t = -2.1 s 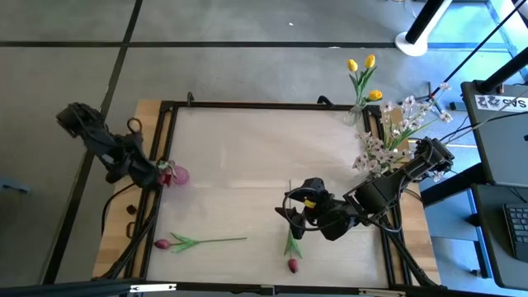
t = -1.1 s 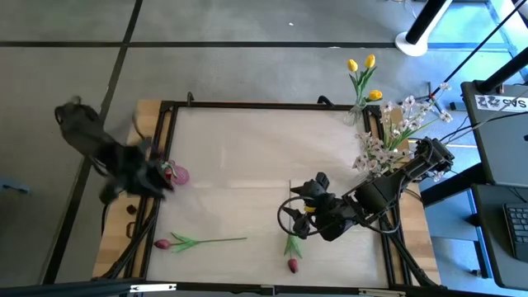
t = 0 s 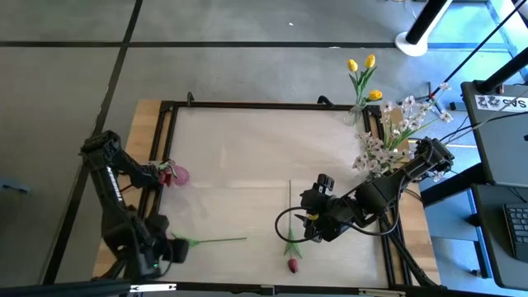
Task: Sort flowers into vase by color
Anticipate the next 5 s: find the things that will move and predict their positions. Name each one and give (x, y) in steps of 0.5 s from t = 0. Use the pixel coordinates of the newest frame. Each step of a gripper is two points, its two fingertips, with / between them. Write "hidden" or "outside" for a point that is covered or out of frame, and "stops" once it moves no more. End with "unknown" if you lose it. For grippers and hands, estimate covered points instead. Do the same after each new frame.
pink tulip with green leaves: (196, 243) (196, 243) (201, 238) (210, 229) (209, 226) (208, 237) (204, 248) (219, 235) (239, 210) (232, 192) (230, 184)
robot's left gripper: (160, 253)/(170, 254) (182, 249)/(191, 248) (178, 247)/(187, 247) (190, 237)/(198, 237) (188, 229)/(196, 228) (192, 240)/(192, 240) (201, 252)/(201, 252) (227, 229)/(227, 229) (248, 179)/(248, 179) (243, 163)/(245, 165) (237, 163)/(244, 168)
robot's right gripper: (295, 215)/(300, 196) (296, 219)/(301, 200) (297, 220)/(301, 201) (297, 220)/(301, 202) (296, 220)/(301, 202) (296, 220)/(301, 202) (293, 216)/(300, 199) (290, 209)/(298, 194) (291, 208)/(297, 191) (295, 213)/(297, 194) (294, 204)/(297, 184)

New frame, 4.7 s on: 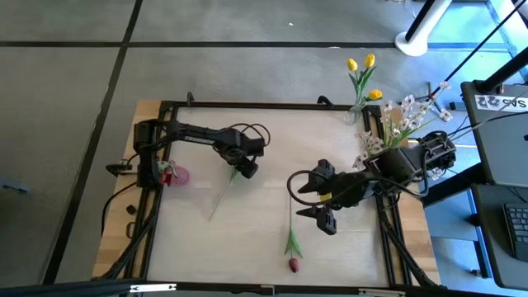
pink tulip with green leaves: (229, 183) (231, 185) (224, 164) (192, 127) (158, 127) (156, 136) (157, 136) (148, 132) (156, 138) (164, 151) (167, 156)
robot's left gripper: (233, 160)/(239, 165) (240, 165)/(244, 168) (241, 150)/(241, 150) (196, 105)/(196, 105) (151, 113)/(151, 113) (157, 127)/(157, 127) (156, 125)/(156, 125) (148, 122)/(148, 122) (155, 127)/(155, 127) (164, 142)/(164, 144) (151, 154)/(151, 160)
robot's right gripper: (297, 212)/(299, 192) (291, 197)/(295, 177) (291, 189)/(295, 169) (285, 172)/(293, 154) (283, 149)/(296, 137) (283, 146)/(297, 136) (284, 145)/(298, 135) (284, 145)/(298, 136) (283, 145)/(298, 136) (283, 148)/(296, 139) (282, 151)/(295, 139)

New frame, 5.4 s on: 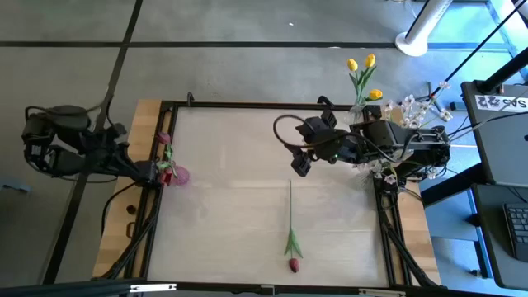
pink tulip with green leaves: (292, 232) (292, 232) (292, 232) (292, 232) (292, 232) (285, 226) (267, 203) (259, 191) (260, 184) (261, 180) (261, 180)
robot's left gripper: (139, 174)/(137, 176) (106, 132)/(99, 137) (115, 108)/(111, 113) (71, 86)/(65, 92) (82, 82)/(77, 89) (90, 88)/(85, 95) (104, 92)/(100, 99) (195, 101)/(196, 105) (215, 98)/(221, 101) (217, 99)/(225, 100) (232, 129)/(240, 131)
robot's right gripper: (285, 145)/(296, 129) (271, 172)/(273, 152) (270, 236)/(261, 220) (279, 238)/(268, 225) (300, 243)/(285, 234) (285, 239)/(283, 237) (253, 189)/(253, 188) (255, 174)/(256, 174) (258, 161)/(262, 161) (259, 122)/(271, 118) (300, 100)/(312, 95)

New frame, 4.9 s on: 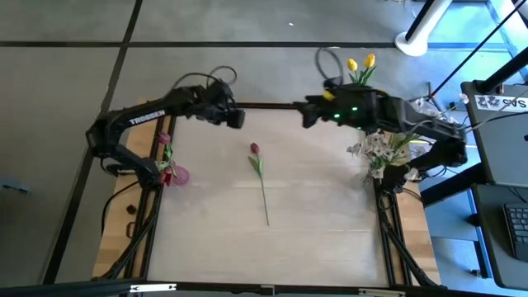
pink tulip with green leaves: (261, 180) (261, 180) (261, 180) (259, 178) (248, 164) (222, 125) (147, 108) (137, 117) (131, 128) (141, 137) (154, 143)
robot's left gripper: (227, 119)/(236, 121) (244, 151)/(253, 152) (251, 157)/(260, 158) (260, 161)/(266, 161) (263, 152)/(263, 152) (233, 107)/(234, 107) (144, 93)/(144, 93) (72, 89)/(72, 89) (120, 115)/(120, 115) (138, 127)/(138, 127) (150, 132)/(150, 132)
robot's right gripper: (292, 102)/(304, 98) (309, 97)/(319, 91) (308, 99)/(318, 93) (308, 99)/(318, 93) (307, 100)/(318, 93) (306, 96)/(316, 86) (301, 82)/(313, 71) (290, 87)/(302, 76) stops

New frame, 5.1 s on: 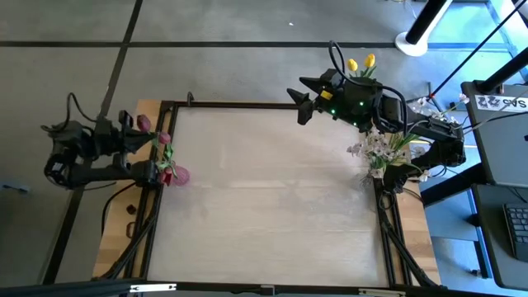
pink tulip with green leaves: (157, 144) (160, 149) (163, 153) stops
red tulip: (167, 176) (167, 176) (167, 176) (167, 176) (167, 176) (167, 176) (167, 176) (167, 176) (170, 177) (175, 178) (180, 180)
robot's left gripper: (155, 135)/(155, 135) (163, 145)/(163, 147) (149, 147)/(148, 153) (145, 143)/(145, 148) (143, 157)/(139, 165) (160, 166)/(156, 174) (164, 168)/(160, 175) (142, 169)/(138, 175) (155, 173)/(152, 178) (169, 179)/(165, 184) (176, 193)/(171, 198)
robot's right gripper: (288, 88)/(300, 78) (288, 89)/(300, 79) (285, 94)/(296, 82) (280, 103)/(287, 89) (301, 91)/(305, 80) (323, 105)/(323, 105) (338, 98)/(338, 98) (338, 97)/(338, 96) (338, 97)/(338, 96) (338, 97)/(338, 96) (344, 93)/(344, 92)

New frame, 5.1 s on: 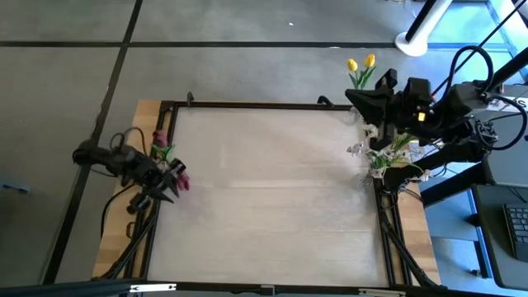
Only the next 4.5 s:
pink tulip with green leaves: (167, 153) (179, 166) (182, 170) stops
pink tulip with green leaves: (164, 154) (177, 170) (181, 175) stops
red tulip: (181, 180) (188, 192) stops
robot's left gripper: (177, 198)/(172, 202) (184, 210)/(179, 214) stops
robot's right gripper: (346, 92)/(346, 91) (327, 109)/(327, 108) (352, 175)/(352, 175) (372, 230)/(371, 229) (394, 249)/(394, 249) (399, 247)/(398, 247) (378, 233)/(378, 233) (362, 225)/(362, 225) (343, 206)/(342, 205) (343, 207)/(342, 205)

